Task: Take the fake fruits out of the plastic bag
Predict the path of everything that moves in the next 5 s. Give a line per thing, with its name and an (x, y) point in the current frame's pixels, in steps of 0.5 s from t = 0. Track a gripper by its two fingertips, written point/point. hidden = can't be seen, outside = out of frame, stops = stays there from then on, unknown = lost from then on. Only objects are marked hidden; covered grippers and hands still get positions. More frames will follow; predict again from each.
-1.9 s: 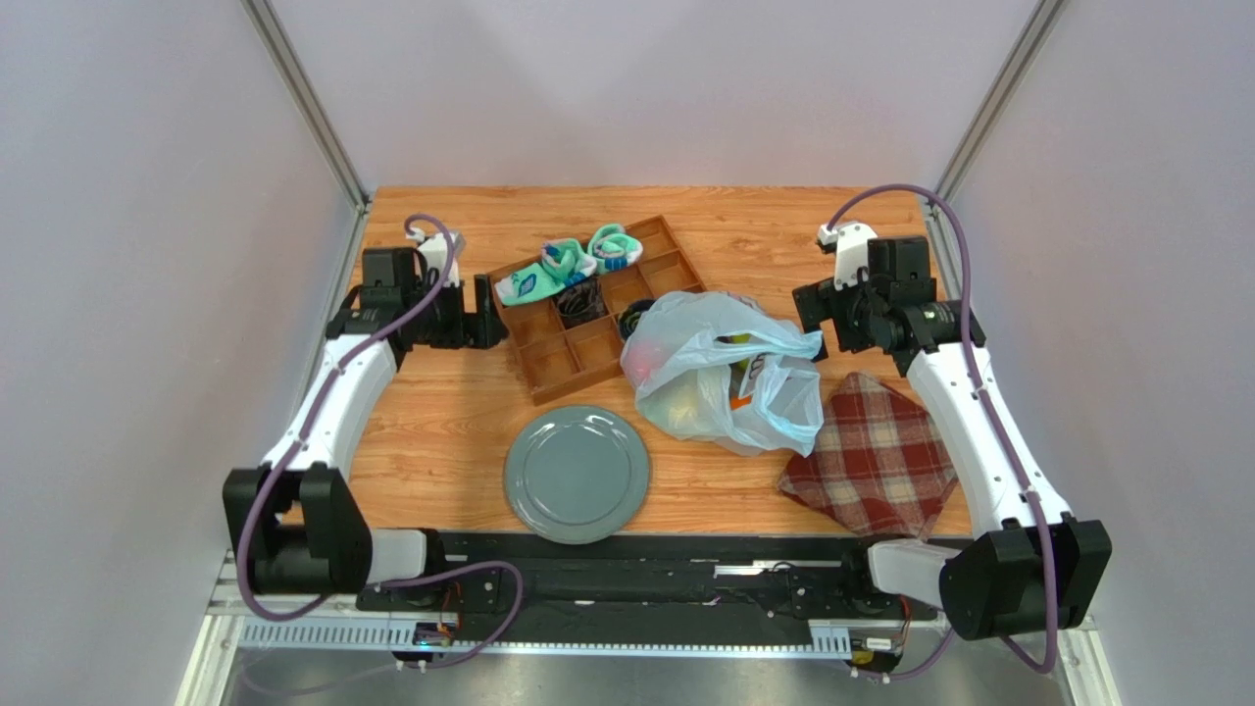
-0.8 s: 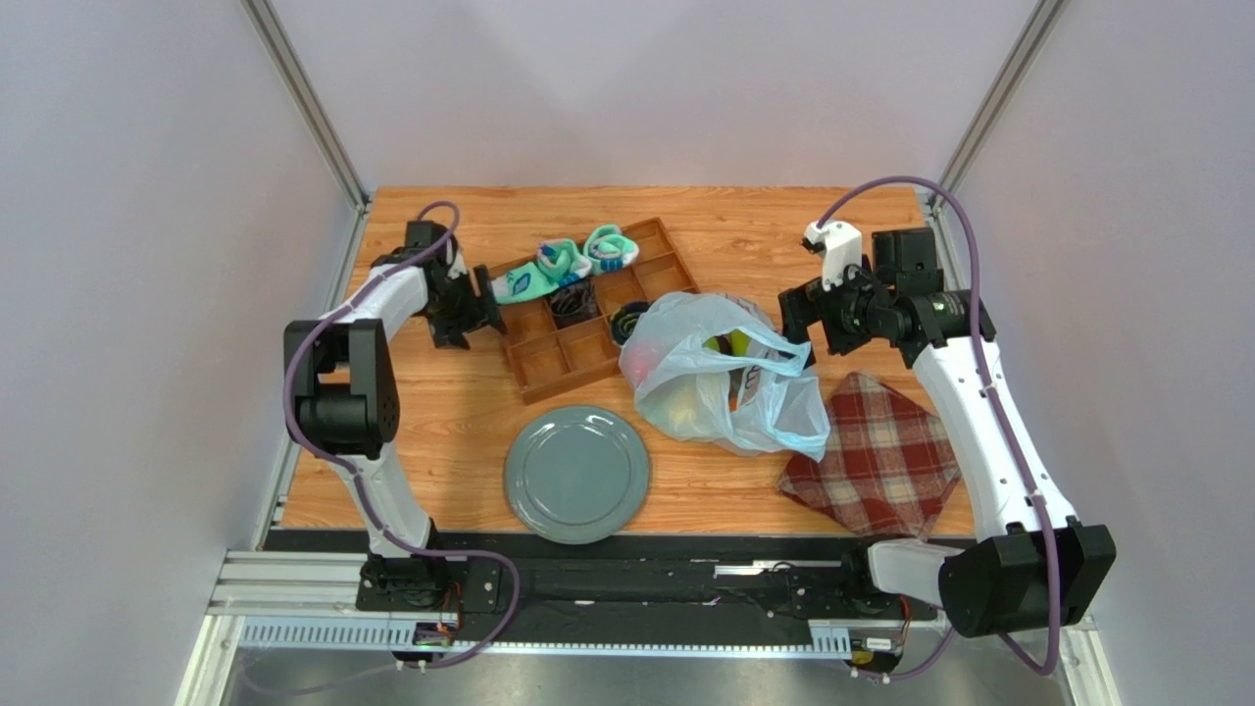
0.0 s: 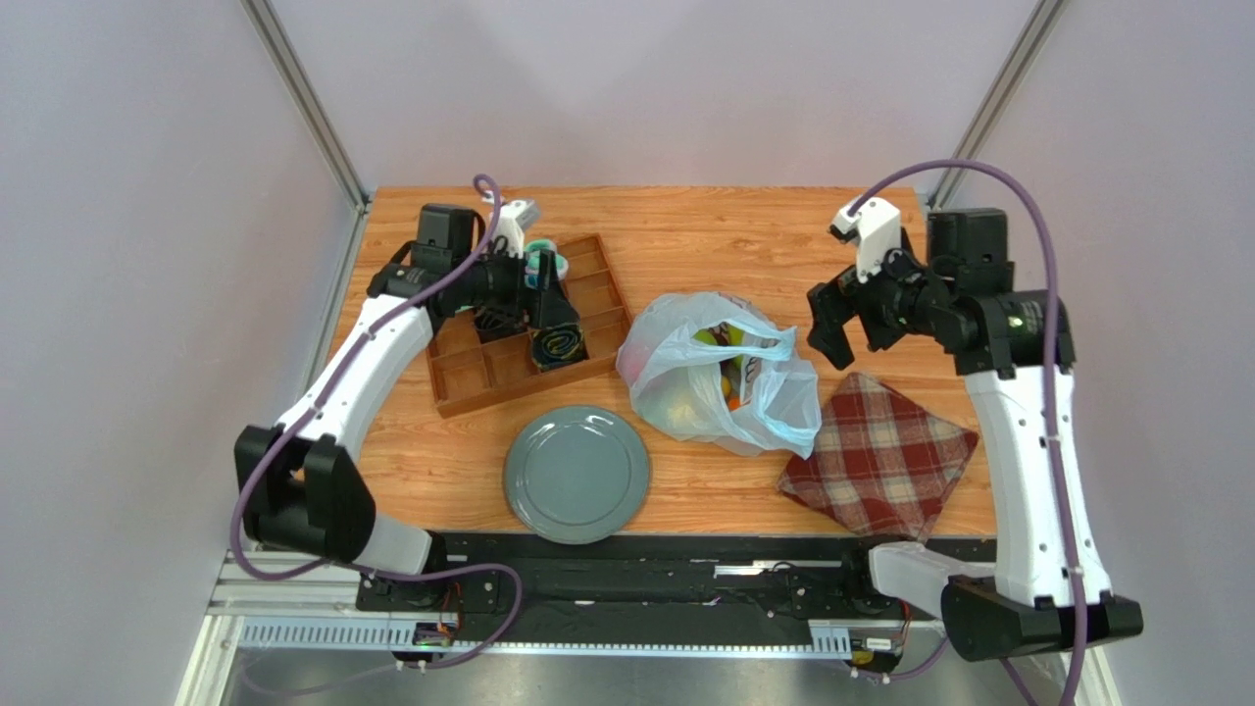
light blue plastic bag: (718, 373) (718, 373) (731, 309) (756, 259) (740, 320) (730, 357) stops
fake orange: (735, 400) (735, 400) (759, 377) hidden (747, 445) (728, 484) (689, 530) (654, 541) (653, 530) (620, 487) (554, 462)
fake green apple: (678, 408) (678, 408) (685, 373) hidden (657, 386) (657, 389) (657, 390) (657, 390) (657, 390) hidden (657, 390)
fake red fruit: (641, 361) (641, 361) (651, 343) (689, 237) (688, 282) (684, 316) stops
fake green grapes: (730, 343) (730, 343) (710, 332) (714, 239) hidden hidden hidden hidden hidden hidden hidden
robot's left gripper: (542, 306)/(575, 314) (682, 295)/(696, 340) (707, 235)/(707, 235) (682, 202)/(682, 202) (648, 343)/(658, 358) (645, 349)/(651, 368) (602, 330)/(614, 349) (556, 317)/(572, 338) (544, 320)/(561, 340) (537, 319)/(555, 337) (509, 302)/(530, 315)
robot's right gripper: (811, 340)/(863, 301) (793, 410)/(831, 368) (813, 265)/(813, 265) (839, 259)/(839, 258) (824, 371)/(861, 356) (750, 400)/(768, 382) (726, 510)/(730, 462) (692, 568)/(676, 514) (650, 575)/(635, 524) (622, 519)/(612, 476) (529, 478)/(524, 442)

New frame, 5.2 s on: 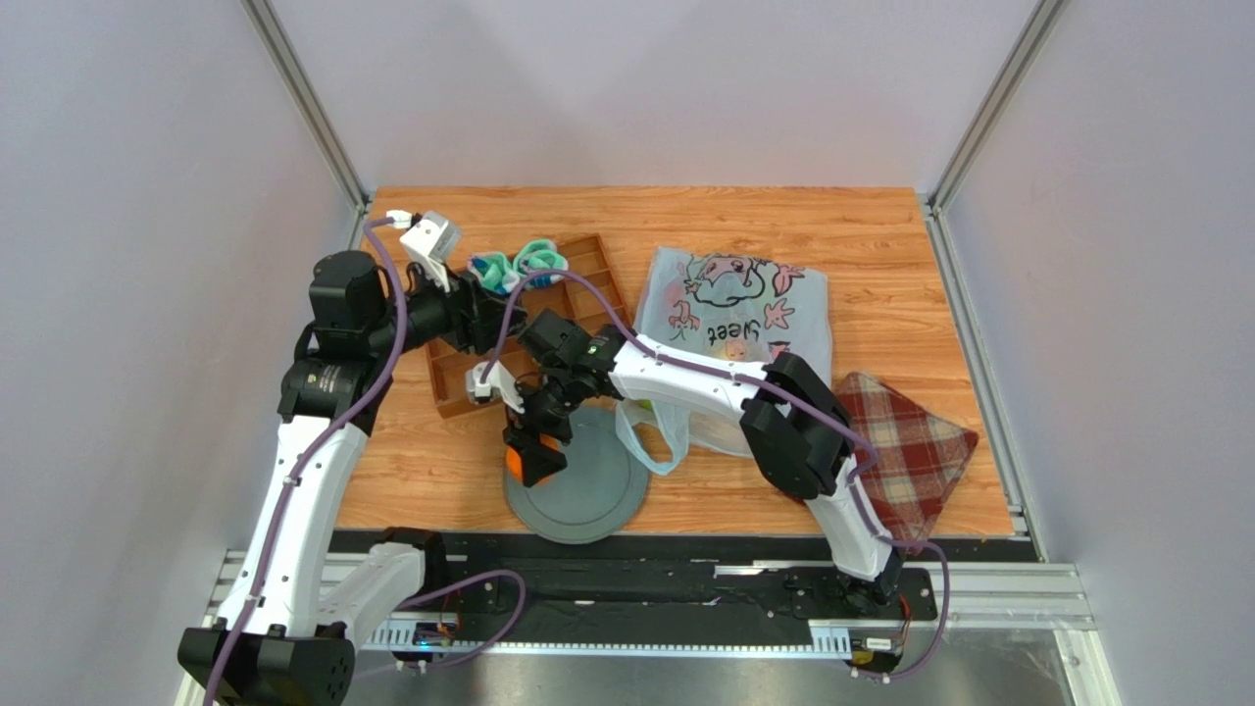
fake orange: (531, 459) (548, 473) (562, 470) (580, 447) (579, 450) stops
fake green apple: (657, 390) (657, 390) (657, 390) hidden hidden hidden (659, 384) (658, 373) (667, 365) hidden (669, 363)
robot's left gripper: (507, 299)/(528, 313) (505, 292)/(526, 304) (590, 366)/(604, 384) (660, 397)/(683, 406) (634, 411)/(658, 418) (672, 423)/(672, 423) (635, 349)/(635, 349) (624, 341)/(624, 341) (631, 324)/(631, 324) (634, 311)/(634, 311) (632, 311)/(632, 311)
robot's right gripper: (527, 481)/(523, 447) (541, 484)/(543, 442) (716, 380)/(752, 354) (739, 403)/(770, 390) (730, 406)/(760, 398) (723, 415)/(753, 406) (695, 393)/(716, 378) (653, 374)/(691, 352) (658, 355)/(693, 328) (649, 407)/(669, 388) (660, 383)/(693, 364)

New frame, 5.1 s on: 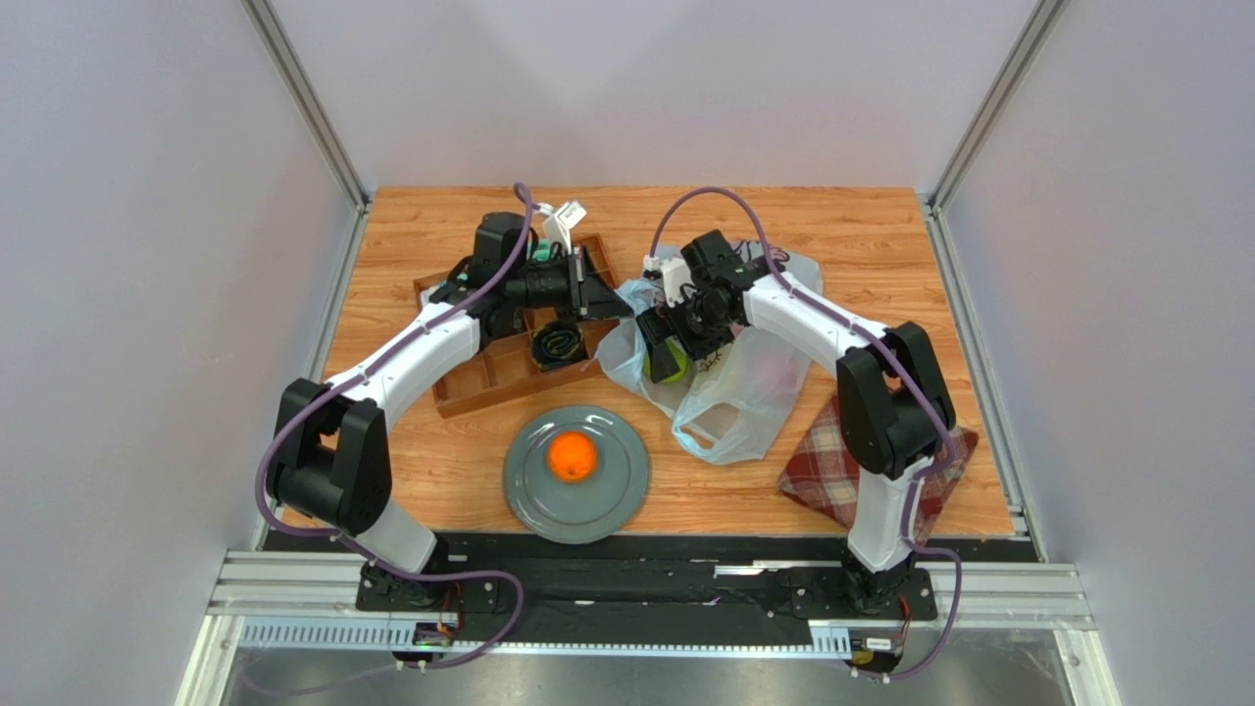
fake orange: (573, 457) (573, 457) (573, 457) (573, 457) (571, 458) (551, 472) stops
fake green apple: (669, 363) (676, 355) (690, 357) (674, 378) (625, 432) (603, 442) (592, 442) stops
fake yellow mango: hidden (720, 381) (728, 382) (730, 380) hidden hidden hidden hidden hidden hidden (735, 355)
robot's left gripper: (632, 311)/(632, 311) (633, 310)/(633, 310) (637, 308)/(637, 308) (626, 281)/(626, 281) (620, 281)/(620, 281) (617, 286)/(617, 286) (616, 285)/(616, 285) (613, 292)/(613, 292) stops
robot's right gripper: (656, 378)/(693, 357) (647, 360)/(687, 340) (670, 357)/(705, 330) (637, 403)/(651, 360) (612, 449)/(620, 412) (593, 467)/(600, 422) (647, 408)/(660, 371) (669, 391)/(676, 382) (682, 403)/(691, 392) (721, 381)/(744, 363) (731, 367)/(765, 340)

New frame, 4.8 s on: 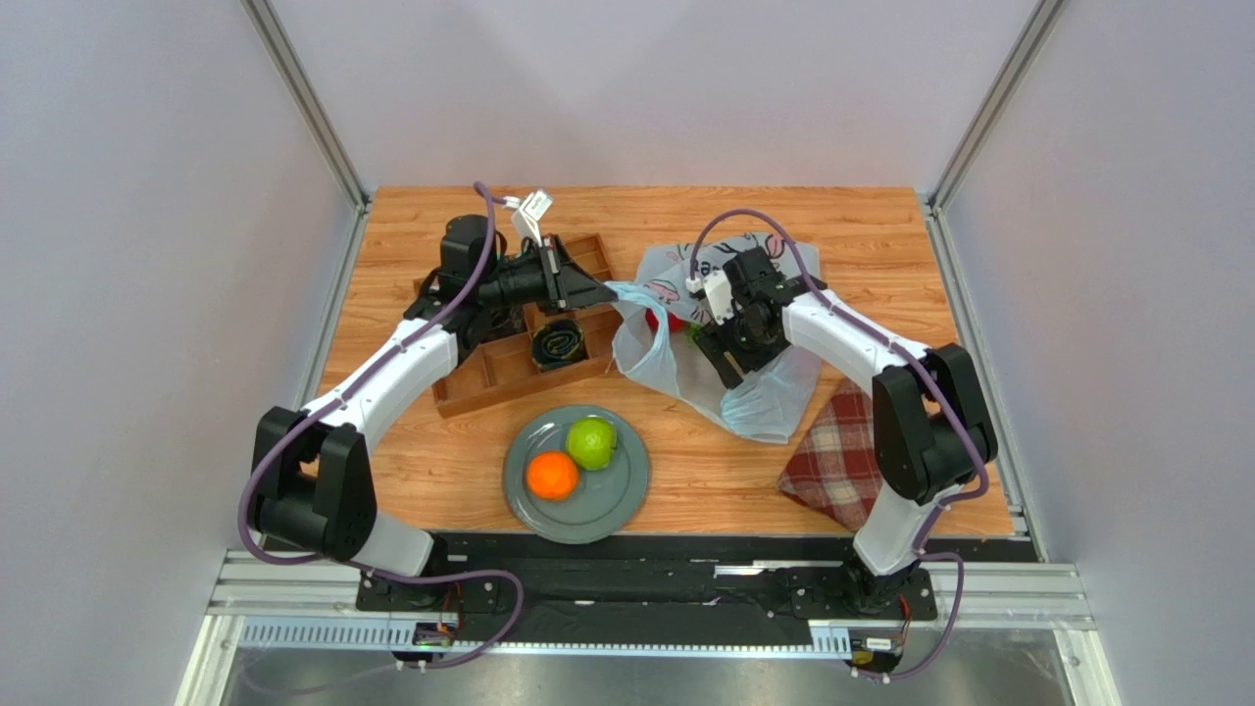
light blue plastic bag: (726, 339) (726, 333) (729, 328) (728, 328) (692, 322) (699, 341) stops
fake yellow mango: (737, 365) (731, 341) (733, 335) (731, 330) (730, 331) (719, 421) (704, 444) (703, 448) (706, 449) (700, 433) (680, 415)
fake red fruit: (784, 359) (786, 347) (788, 338) (786, 330) hidden hidden hidden hidden hidden hidden hidden
robot's right gripper: (729, 384)/(760, 360) (717, 347)/(750, 319) (716, 337)/(749, 306) (718, 331)/(742, 311) (699, 322)/(722, 299) (688, 422)/(710, 395) (666, 391)/(688, 345) (674, 474)/(687, 429) (684, 451)/(702, 404) (697, 446)/(710, 414) (639, 408)/(645, 388)

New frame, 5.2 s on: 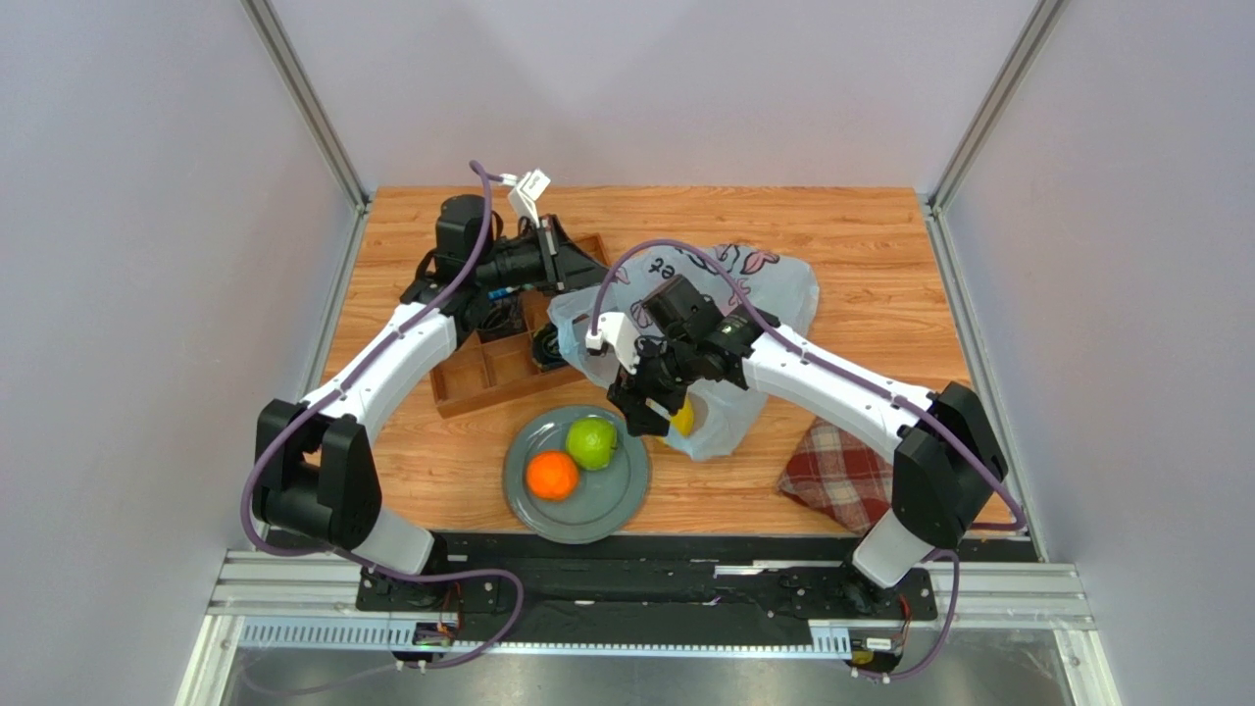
fake green apple: (590, 443) (590, 443) (590, 443) (590, 443) (590, 443) (575, 445) (562, 441) stops
fake yellow mango: (673, 410) (673, 416) (673, 416) (667, 410) (637, 429) (621, 440) (607, 455) stops
robot's left gripper: (615, 276)/(615, 276) (615, 274)/(615, 274) (602, 280)/(602, 280) (601, 281)/(601, 281) (601, 282)/(601, 282) (600, 282)/(600, 282) (571, 303)/(582, 303) (574, 343)/(588, 342) (591, 340)/(591, 340) (611, 307)/(611, 307) (596, 333)/(605, 336)
robot's right gripper: (632, 430)/(643, 394) (620, 404)/(627, 388) (652, 408)/(676, 382) (659, 416)/(682, 394) (632, 443)/(642, 416) (612, 446)/(636, 437) (636, 422)/(673, 398) (638, 414)/(674, 389) (642, 381)/(683, 353) (743, 323)/(782, 282) (709, 365)/(736, 322)

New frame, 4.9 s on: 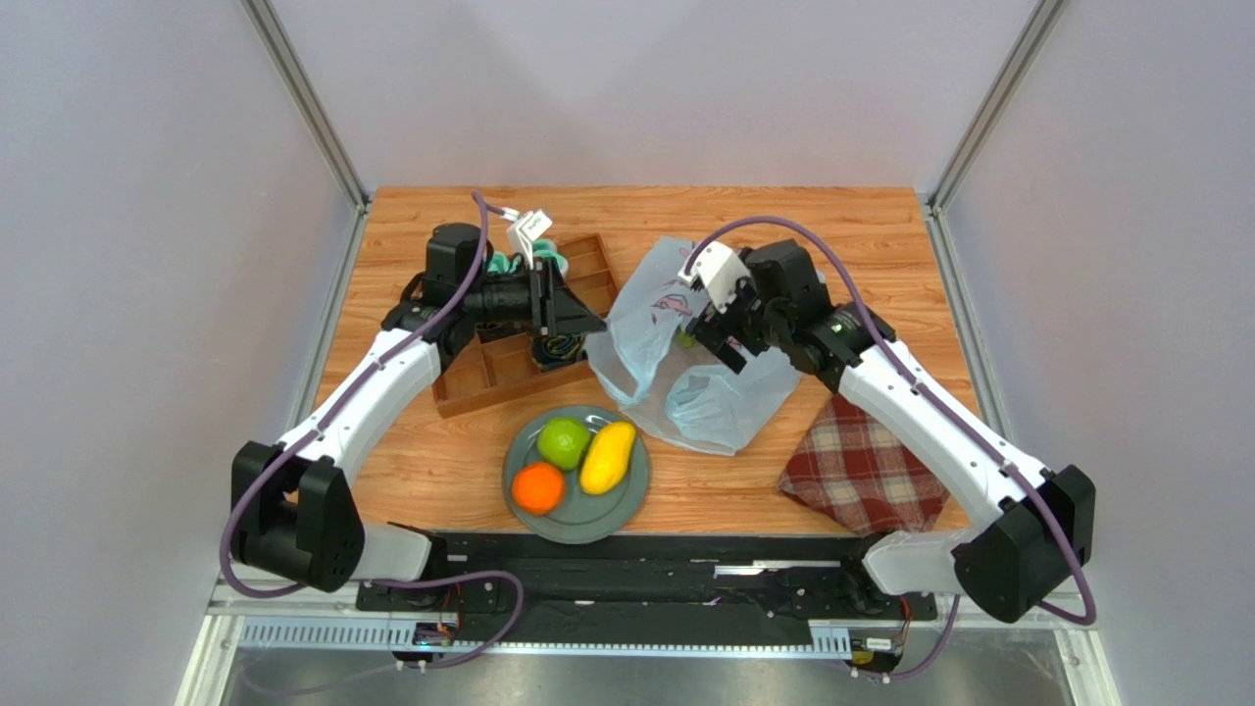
light blue plastic bag: (706, 349) (706, 347) (708, 347) (718, 335) (737, 311) (743, 322) (731, 337) (711, 351) (703, 333) (708, 335) (706, 358)
fake red fruit: hidden hidden hidden hidden hidden hidden (747, 296) (718, 360) (679, 277) (688, 295) (730, 414)
fake green grapes: (690, 335) hidden hidden hidden (708, 322) (711, 329) (712, 312) (703, 328) hidden (696, 343) hidden
robot's right gripper: (720, 342)/(754, 297) (676, 405)/(684, 387) (666, 366)/(683, 338) (709, 345)/(735, 300) (742, 310)/(774, 267) (756, 345)/(778, 311) (733, 308)/(757, 278) (696, 347)/(716, 323) (662, 290)/(684, 276) (675, 285)/(697, 264) (696, 405)/(722, 384)

